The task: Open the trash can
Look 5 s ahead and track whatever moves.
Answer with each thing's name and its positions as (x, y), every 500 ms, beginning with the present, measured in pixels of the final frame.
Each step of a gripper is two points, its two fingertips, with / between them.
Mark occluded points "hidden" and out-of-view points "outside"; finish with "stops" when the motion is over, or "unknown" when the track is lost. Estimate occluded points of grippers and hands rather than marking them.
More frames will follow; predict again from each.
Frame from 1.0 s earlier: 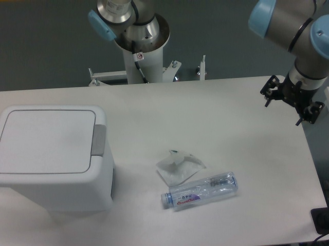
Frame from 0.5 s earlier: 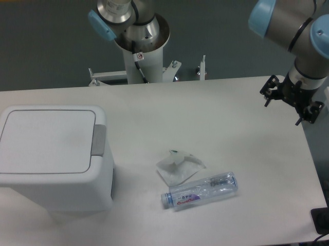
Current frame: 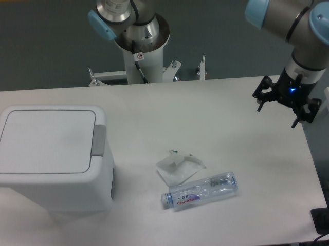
white trash can lid: (47, 141) (47, 141) (47, 141) (47, 141) (47, 141) (47, 141) (47, 141) (47, 141) (6, 125) (5, 130) (5, 131)
gripper: (292, 125)/(260, 110) (265, 137)/(230, 124) (225, 138)/(188, 128) (187, 138)/(148, 129) (153, 144)/(115, 134) (151, 149)/(114, 139) (141, 152)/(105, 142) (140, 153)/(103, 143) (140, 154)/(104, 144) (140, 154)/(104, 144) (203, 141)/(165, 138)

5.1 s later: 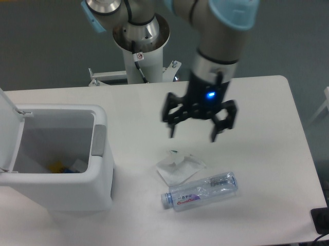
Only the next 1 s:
gripper: (214, 138)/(176, 136) (274, 124)/(236, 116) (304, 112)/(271, 99)

